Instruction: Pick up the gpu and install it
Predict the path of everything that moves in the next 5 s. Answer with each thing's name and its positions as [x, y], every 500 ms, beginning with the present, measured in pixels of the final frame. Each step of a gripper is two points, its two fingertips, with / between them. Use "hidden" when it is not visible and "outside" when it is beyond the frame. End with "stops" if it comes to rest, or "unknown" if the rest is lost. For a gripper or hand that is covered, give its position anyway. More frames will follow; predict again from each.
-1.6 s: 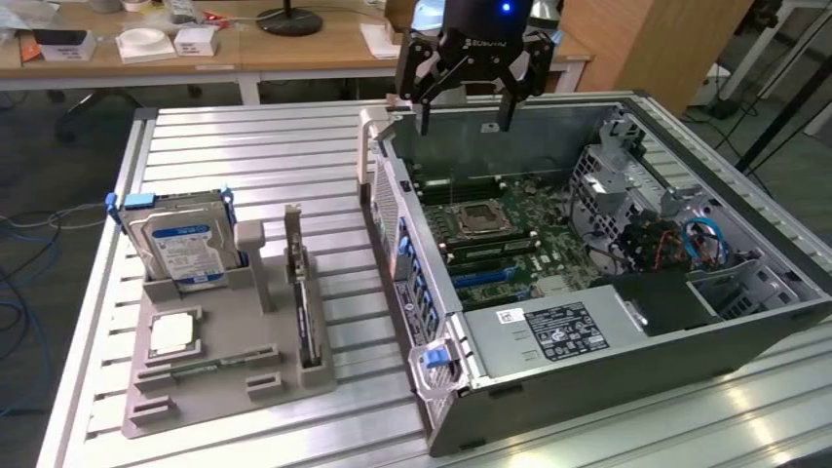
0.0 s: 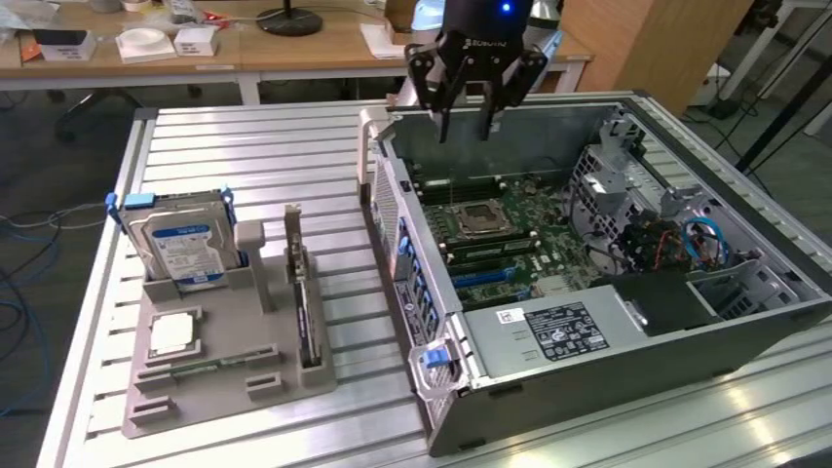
gripper: [480, 135]/[439, 137] [472, 137]/[446, 138] [462, 138]/[456, 138] [459, 138]/[459, 138] [457, 138]/[456, 138] [449, 139]/[448, 139] [438, 141]/[437, 141] [425, 142]/[425, 142] [409, 144]/[409, 144] [392, 147]/[392, 147] [377, 149]/[376, 149]

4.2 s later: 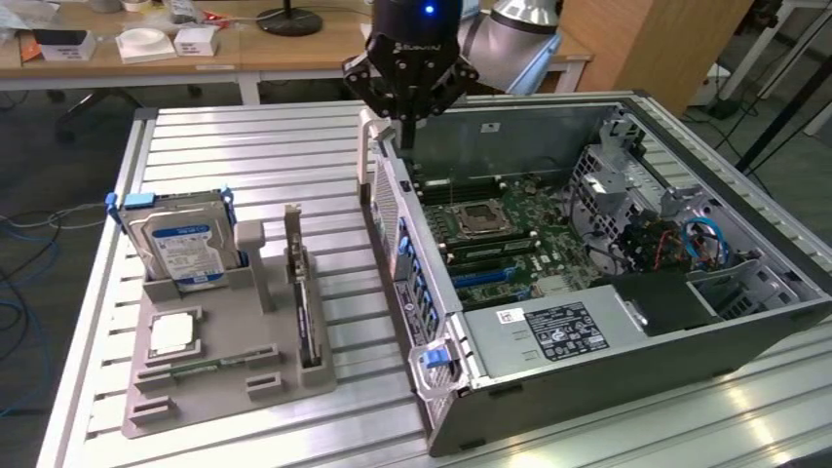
gripper: [402, 145]/[401, 145] [385, 148]/[385, 148] [371, 151]/[370, 151] [353, 155]/[353, 155] [334, 162]/[333, 162] [326, 169]/[325, 169] [319, 178]/[318, 178] [301, 185]/[300, 186] [287, 194]/[287, 194] [279, 199]/[279, 199] [279, 199]/[279, 199]

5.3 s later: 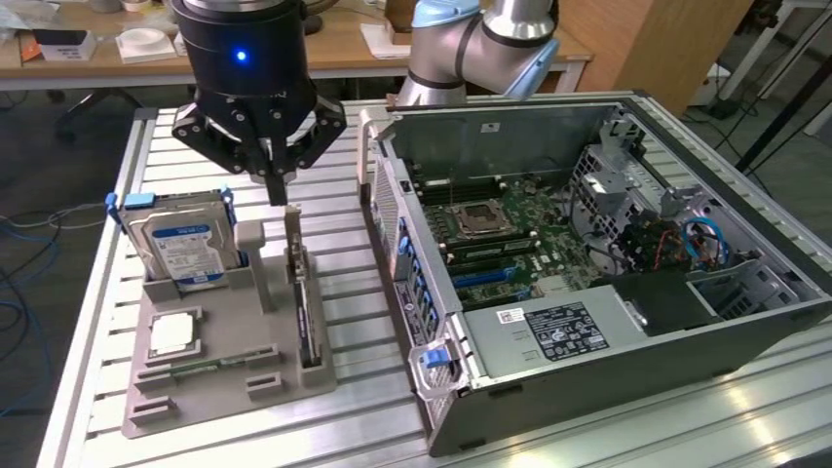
gripper: [279, 199]/[279, 199] [279, 199]/[279, 199] [287, 199]/[271, 200] [296, 198]/[261, 200] [300, 197]/[257, 200] [305, 196]/[251, 199] [310, 194]/[246, 198] [310, 200]/[247, 204] [311, 207]/[249, 211] stops

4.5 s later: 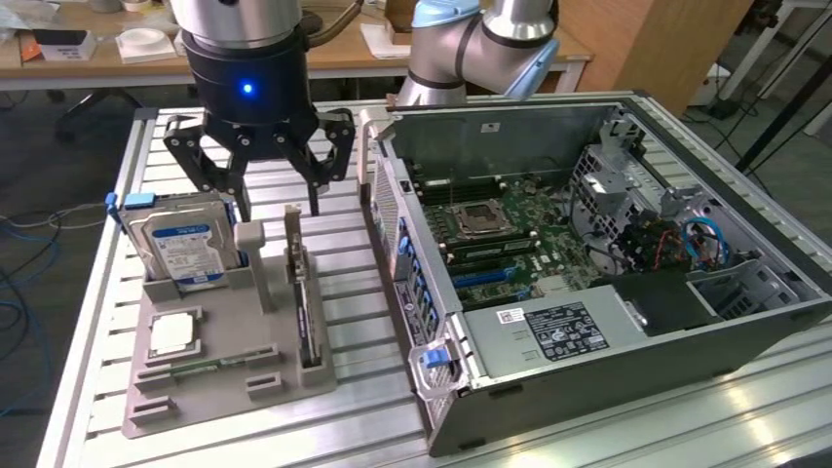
gripper: [312, 210]/[250, 215] [312, 210]/[250, 215] [312, 210]/[251, 215] [312, 210]/[251, 215] [312, 211]/[250, 216] [314, 224]/[252, 230] [318, 237]/[256, 243] [322, 246]/[262, 252] stops

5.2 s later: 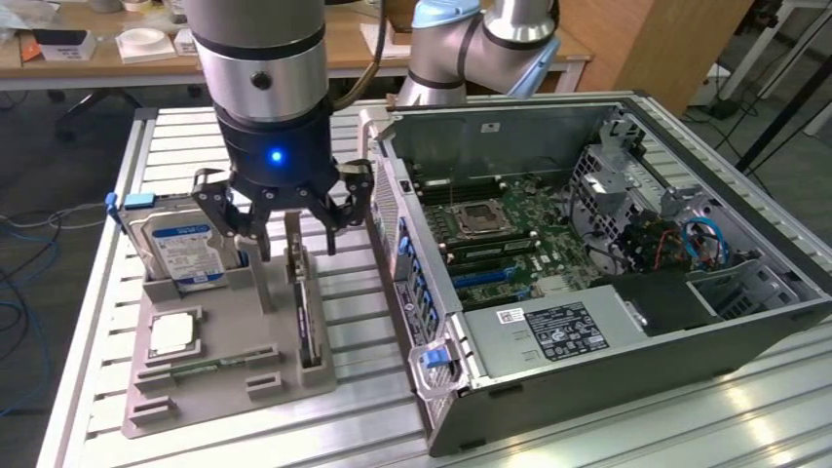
gripper: [330, 250]/[271, 255] [331, 251]/[273, 256] [331, 253]/[273, 258] [331, 259]/[273, 265] [331, 263]/[274, 269] [334, 263]/[276, 269] [340, 265]/[283, 273] [338, 272]/[282, 279] [331, 278]/[273, 283] [343, 281]/[287, 286] [341, 289]/[286, 293]

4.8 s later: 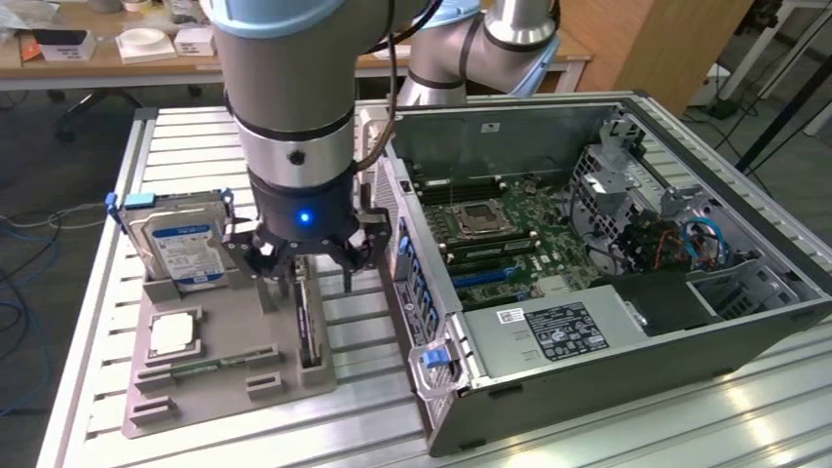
gripper: [344, 286]/[289, 291] [330, 290]/[275, 295] [323, 285]/[268, 290] [324, 286]/[270, 291] [326, 291]/[273, 296] [328, 297]/[276, 302] [329, 302]/[277, 307] [328, 304]/[278, 309] [322, 305]/[285, 309] [319, 306]/[291, 309] [315, 307]/[292, 309]

